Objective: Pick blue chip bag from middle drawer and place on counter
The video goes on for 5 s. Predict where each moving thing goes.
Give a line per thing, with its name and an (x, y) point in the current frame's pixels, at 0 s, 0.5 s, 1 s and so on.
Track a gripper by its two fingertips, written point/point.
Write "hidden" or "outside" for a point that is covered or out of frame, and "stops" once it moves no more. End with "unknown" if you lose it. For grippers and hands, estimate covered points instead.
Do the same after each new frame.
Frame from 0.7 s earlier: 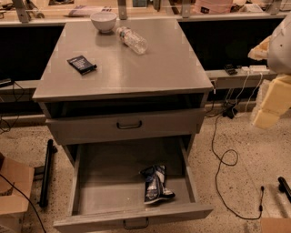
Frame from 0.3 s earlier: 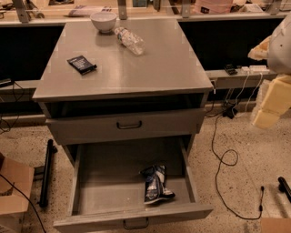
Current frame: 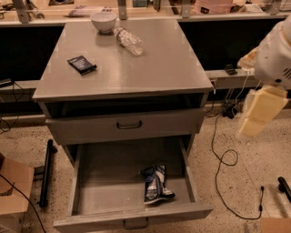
robot gripper with yellow fingers: (240, 138)/(239, 64) (216, 142)/(225, 77) (196, 144)/(211, 90) (191, 145)/(207, 95) (180, 148)/(197, 106) (167, 152)/(184, 119) (161, 153)/(177, 125) (158, 154)/(174, 130) (156, 159)/(170, 136) (155, 165)/(168, 144) (152, 175)/(166, 155)

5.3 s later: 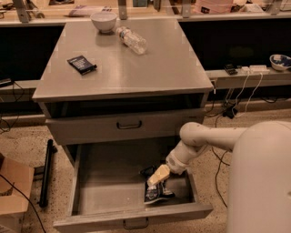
blue chip bag: (156, 184) (156, 184) (155, 184) (153, 181) (152, 173) (155, 162) (162, 128) (164, 88) (153, 58) (145, 57) (138, 56)
robot gripper with yellow fingers: (150, 183)/(164, 162) (149, 188)/(162, 169) (150, 190)/(158, 175) (152, 187)/(156, 179) (158, 178)/(160, 171) (166, 168)/(169, 160) (179, 135)/(182, 127) (183, 96)/(185, 87) (170, 64)/(171, 56) (160, 62)/(161, 55) (151, 61)/(152, 54)

